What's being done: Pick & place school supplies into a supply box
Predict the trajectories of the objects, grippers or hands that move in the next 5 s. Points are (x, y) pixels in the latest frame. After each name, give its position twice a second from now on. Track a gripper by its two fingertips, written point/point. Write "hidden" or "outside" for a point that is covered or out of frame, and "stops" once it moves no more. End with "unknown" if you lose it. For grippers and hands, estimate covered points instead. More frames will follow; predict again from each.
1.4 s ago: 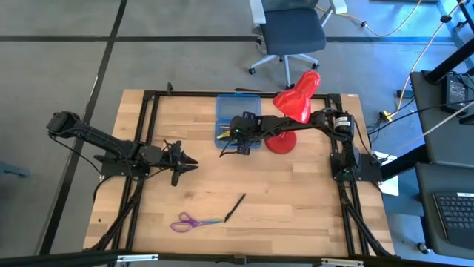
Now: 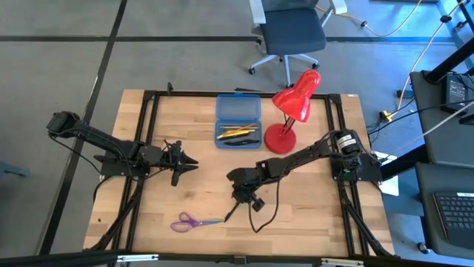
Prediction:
black pen: (235, 208) (235, 208) (235, 208) (235, 207) (236, 200) (237, 176) (237, 146) (237, 137) stops
robot's right gripper: (236, 203)/(232, 199) (232, 213)/(228, 208) (232, 216)/(228, 211) (232, 214)/(230, 212) (231, 210)/(230, 208) (230, 187)/(229, 184) (234, 140)/(234, 138) (233, 135)/(233, 133) (234, 136)/(234, 134) (234, 136)/(234, 134) (233, 136)/(234, 130)

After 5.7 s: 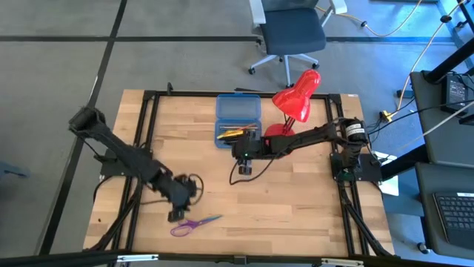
purple scissors: (194, 224) (194, 224) (194, 224) (194, 224) (194, 224) (194, 224) (194, 224) (195, 221) (202, 203) (220, 166) (228, 150)
robot's left gripper: (191, 202)/(190, 208) (185, 226)/(186, 232) (182, 223)/(183, 227) (182, 224)/(183, 228) (183, 219)/(184, 226) (183, 220)/(184, 231) (182, 219)/(183, 228) (183, 218)/(183, 222) (192, 206)/(192, 208) (215, 157)/(215, 160) (228, 135)/(228, 137)
robot's right gripper: (235, 156)/(236, 149) (235, 156)/(237, 149) (235, 158)/(236, 151) (235, 158)/(236, 151) (235, 158)/(236, 151) (235, 158)/(236, 151) (235, 158)/(237, 151) (235, 159)/(236, 153) (249, 174)/(250, 168) (269, 178)/(270, 171) (274, 173)/(275, 167)

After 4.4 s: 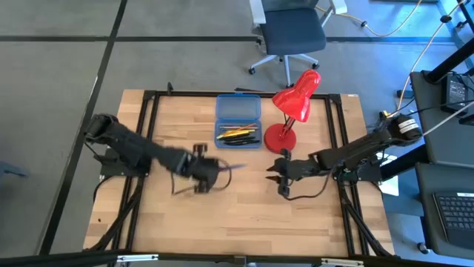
black pen: (238, 139) (238, 139) (238, 139) (238, 139) (238, 139) (235, 154) (232, 168) (229, 182) (228, 191) (226, 200) (226, 204)
purple scissors: (218, 169) (226, 153) (234, 136) (234, 135) (234, 135) (231, 150) (228, 165) (226, 178) (224, 187) (223, 195) (223, 199)
blue plastic supply box: (238, 121) (238, 121) (238, 121) (238, 121) (238, 122) (235, 136) (233, 151) (231, 164) (231, 173) (230, 182) (231, 185)
robot's left gripper: (210, 169)/(210, 172) (229, 134)/(229, 137) (225, 136)/(226, 138) (226, 132)/(228, 138) (230, 143)/(230, 148) (228, 145)/(228, 148) (221, 157)/(221, 157) (213, 199)/(213, 199) (209, 213)/(209, 213) stops
robot's right gripper: (265, 178)/(266, 171) (274, 173)/(275, 167) (274, 173)/(275, 167) (274, 173)/(276, 167) (274, 173)/(276, 167) (275, 173)/(276, 167) (274, 172)/(276, 166) (270, 167)/(272, 162) (259, 165)/(261, 160) (265, 177)/(266, 175) (257, 183)/(257, 182)

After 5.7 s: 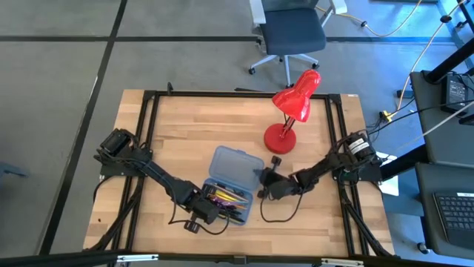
robot's left gripper: (208, 213)/(208, 213) (209, 212)/(209, 212) (213, 204)/(213, 204) (214, 203)/(213, 205) (216, 205)/(215, 209) (206, 230)/(205, 233) (204, 228)/(203, 231) (206, 221)/(206, 224) (211, 215)/(211, 218) (207, 211)/(207, 213) (216, 208)/(216, 210)
robot's right gripper: (253, 171)/(253, 171) (248, 175)/(248, 175) (246, 179)/(246, 179) (246, 179)/(246, 179) (246, 179)/(246, 179) (246, 181)/(246, 181) (247, 202)/(247, 202) (245, 197)/(245, 197) (228, 197)/(228, 197) (225, 193)/(225, 193) (229, 189)/(229, 188)

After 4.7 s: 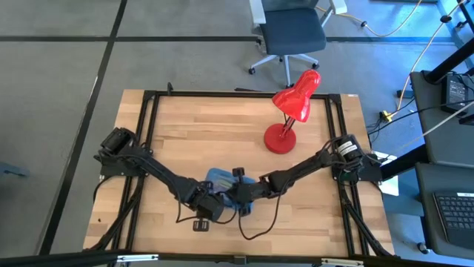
blue plastic supply box: (230, 191) (233, 185) (233, 185) (234, 183) (234, 179) stops
robot's left gripper: (210, 209)/(210, 211) (212, 202)/(212, 204) (217, 186)/(217, 188) (214, 183)/(214, 185) (215, 181)/(215, 183) (214, 179)/(214, 180) (214, 179)/(214, 180) (213, 178)/(213, 179) (213, 179)/(213, 180) (211, 181)/(211, 182) (207, 178)/(207, 179)
robot's right gripper: (227, 192)/(227, 192) (230, 187)/(229, 187) (231, 192)/(231, 192) (242, 186)/(242, 186) (243, 182)/(243, 181) (243, 181)/(243, 181) (243, 181)/(243, 181) (242, 181)/(242, 181) (242, 181)/(242, 181) (249, 184)/(249, 184) (261, 189)/(261, 189)

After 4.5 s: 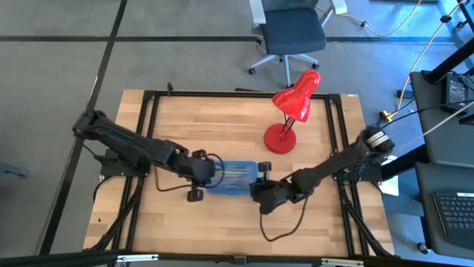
robot's left gripper: (211, 181)/(211, 182) (207, 178)/(207, 179) (192, 158)/(191, 159) (189, 148)/(189, 150) (185, 142)/(185, 143) (187, 139)/(187, 140) stops
robot's right gripper: (249, 184)/(249, 184) (261, 189)/(261, 189) (284, 171)/(283, 171) (295, 162)/(295, 161) (305, 157)/(305, 157) (305, 157)/(304, 157) (301, 159)/(301, 158) stops

